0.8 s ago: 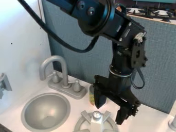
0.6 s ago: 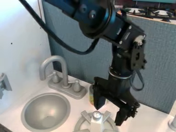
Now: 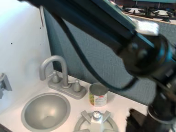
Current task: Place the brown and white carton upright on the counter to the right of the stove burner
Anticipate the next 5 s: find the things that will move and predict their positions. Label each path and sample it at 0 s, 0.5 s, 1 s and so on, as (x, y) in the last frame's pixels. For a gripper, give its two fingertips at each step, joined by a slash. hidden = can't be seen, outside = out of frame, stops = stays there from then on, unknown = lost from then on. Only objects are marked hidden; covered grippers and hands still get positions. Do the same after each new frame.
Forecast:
black robot gripper: outside outside outside outside outside outside outside outside (146, 114)/(164, 122) (147, 115)/(166, 123) (143, 111)/(164, 120)

